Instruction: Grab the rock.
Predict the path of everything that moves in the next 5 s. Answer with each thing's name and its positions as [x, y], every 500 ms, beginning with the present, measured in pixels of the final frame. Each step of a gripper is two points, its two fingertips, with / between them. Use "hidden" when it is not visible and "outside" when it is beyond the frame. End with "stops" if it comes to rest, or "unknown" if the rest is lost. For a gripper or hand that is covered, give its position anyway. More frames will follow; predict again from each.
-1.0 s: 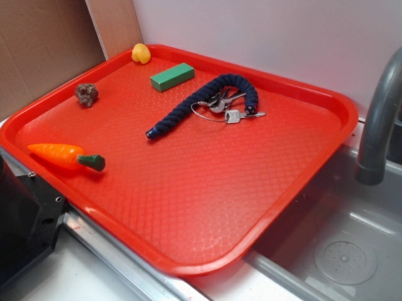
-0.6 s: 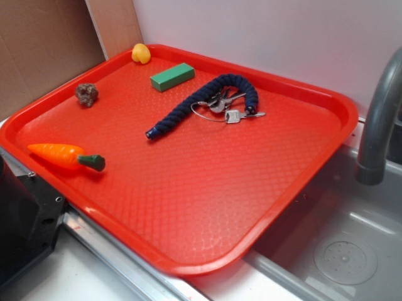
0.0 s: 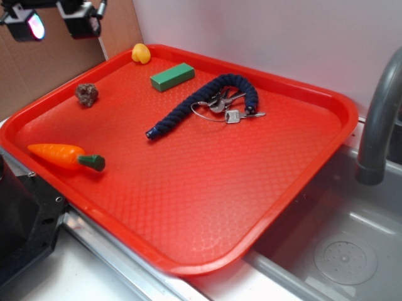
brown rock: [87, 95] [85, 94] [74, 93] [90, 92] [95, 92] [95, 92] [95, 92] [89, 91] [82, 92] [95, 71] [98, 48]
robot's right gripper: [37, 42]/[82, 40] [40, 76]/[83, 65] [58, 97]/[96, 84] [74, 103]/[113, 92] [84, 81]/[116, 75] [70, 76]/[113, 67] [74, 95]/[114, 87] [70, 103]/[110, 95] [66, 103]/[101, 96] [76, 103]/[107, 98] [91, 60]/[122, 60]

